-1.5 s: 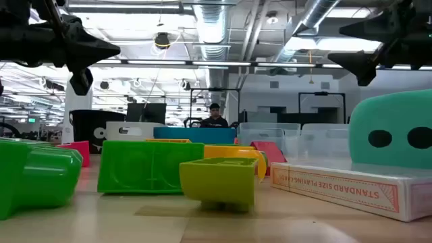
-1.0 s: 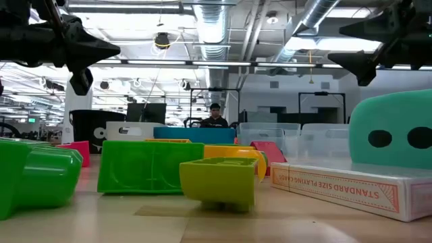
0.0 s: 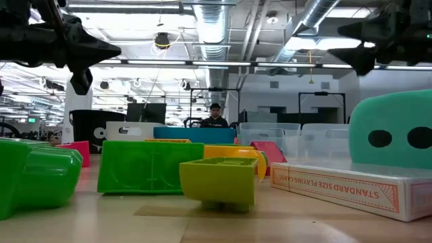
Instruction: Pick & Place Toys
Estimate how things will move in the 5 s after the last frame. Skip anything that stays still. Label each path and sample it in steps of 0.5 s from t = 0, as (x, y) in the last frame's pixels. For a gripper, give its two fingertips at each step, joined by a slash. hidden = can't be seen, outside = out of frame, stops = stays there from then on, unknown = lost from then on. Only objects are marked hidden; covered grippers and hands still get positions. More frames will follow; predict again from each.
small red toy block: (73, 154) (73, 154) (73, 154) (73, 154) (73, 154) (77, 154) (81, 154) (82, 154) (90, 153) (100, 149) (106, 146)
robot's left gripper: (121, 54)/(121, 54) (122, 61)/(122, 61) (128, 59)/(127, 58) (134, 90)/(121, 91) (110, 108)/(82, 108) (84, 140)/(38, 147) (102, 132)/(60, 142) (107, 142)/(65, 156) (108, 149)/(69, 161) (107, 142)/(97, 145) (109, 141)/(100, 144)
robot's right gripper: (337, 29)/(327, 46) (339, 18)/(328, 37) (342, 8)/(329, 35) (337, 15)/(328, 40) (336, 17)/(326, 43) (329, 25)/(322, 50) stops

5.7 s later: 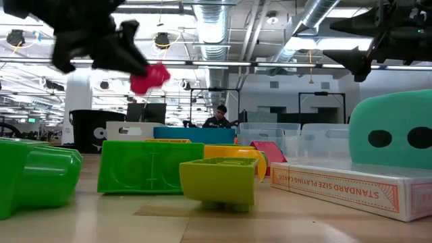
small red toy block: (150, 78) (145, 42) (149, 85) hidden hidden hidden hidden hidden hidden hidden hidden
robot's left gripper: (153, 69)/(150, 71) (145, 38)/(147, 40) (150, 81)/(151, 83) (148, 124)/(149, 126) (147, 116)/(151, 122) (158, 87)/(161, 90) (161, 42)/(154, 31) (167, 84)/(156, 74) (166, 132)/(150, 130) (169, 135)/(149, 134) (177, 120)/(155, 116)

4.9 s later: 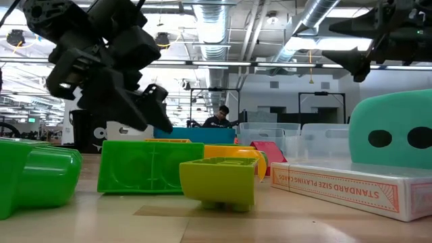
robot's left gripper: (171, 129)/(147, 126) (191, 73)/(184, 66) (183, 45)/(185, 31) (182, 53)/(184, 38) (182, 53)/(184, 38) (182, 53)/(184, 38) (181, 54)/(184, 37) (181, 54)/(184, 37) (184, 36)/(178, 10) (219, 14)/(218, 7) (207, 1)/(207, 1)
robot's right gripper: (328, 29)/(321, 52) outside/(324, 22) (342, 48)/(317, 64) (381, 31)/(338, 55) (418, 85)/(356, 103) (421, 30)/(362, 61) outside/(373, 10) outside/(371, 55) outside/(384, 30) outside outside/(423, 16)

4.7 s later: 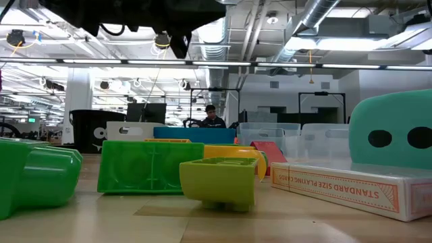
teal die: (398, 131) (398, 131) (398, 131) (398, 131) (398, 131) (393, 131) (373, 132) (366, 133) (387, 140) (391, 144) (391, 144)
green block with round stud: (32, 178) (32, 178) (32, 178) (32, 178) (32, 178) (43, 179) (84, 182) (116, 186) stops
green rectangular block: (151, 167) (151, 167) (151, 167) (151, 167) (151, 167) (141, 166) (106, 159) (75, 154) (69, 153) stops
lime curved block: (219, 183) (219, 183) (219, 183) (219, 183) (219, 183) (221, 183) (229, 184) (234, 184) stops
orange-yellow rounded block: (233, 163) (233, 163) (233, 163) (233, 163) (233, 163) (226, 163) (202, 163) (182, 165) stops
yellow rectangular block: (167, 153) (167, 153) (167, 153) (167, 153) (167, 153) (150, 155) (83, 163) (29, 170) stops
red toy block: (268, 158) (268, 158) (268, 158) (268, 158) (268, 158) (263, 158) (243, 157) (227, 157) stops
robot's left gripper: (223, 8)/(223, 7) outside (294, 4)/(294, 4) (382, 22)/(382, 22) (375, 65)/(375, 65) (376, 84)/(376, 84) (331, 131)/(331, 131) (290, 131)/(290, 131) outside outside outside
robot's right gripper: outside outside/(426, 35) outside outside outside outside outside outside outside outside/(374, 28) (378, 90)/(397, 104)

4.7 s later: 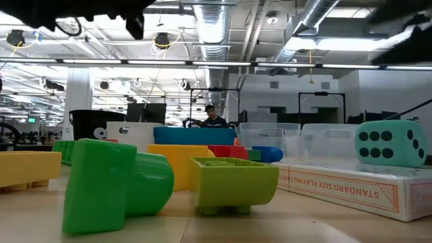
teal die: (391, 144) (391, 144) (391, 144) (391, 144) (391, 144) (391, 144) (361, 134) (393, 138) (406, 139) (405, 139) (385, 138)
robot's left gripper: outside outside outside outside outside (162, 3)/(162, 3) (162, 5)/(162, 5) stops
robot's right gripper: (366, 35)/(370, 71) (382, 66)/(405, 73) (412, 77)/(426, 76) (389, 85)/(390, 84) (384, 94)/(384, 94) (380, 120)/(380, 120) (343, 120)/(343, 120) (345, 67)/(345, 67) (413, 88)/(413, 88) outside (396, 110)/(396, 110)

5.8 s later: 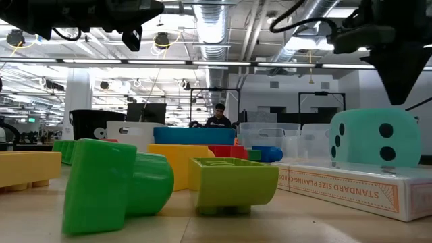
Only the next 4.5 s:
teal die: (375, 138) (365, 138) (356, 138) (325, 136) (317, 136) stops
robot's right gripper: (395, 106)/(395, 106) (408, 111)/(408, 111) (397, 126)/(397, 126) (355, 127)/(355, 127) (344, 75)/(344, 75) (313, 28)/(314, 29) (303, 26)/(310, 45) (306, 32)/(313, 57) (315, 62)/(325, 73) (383, 76)/(385, 79)

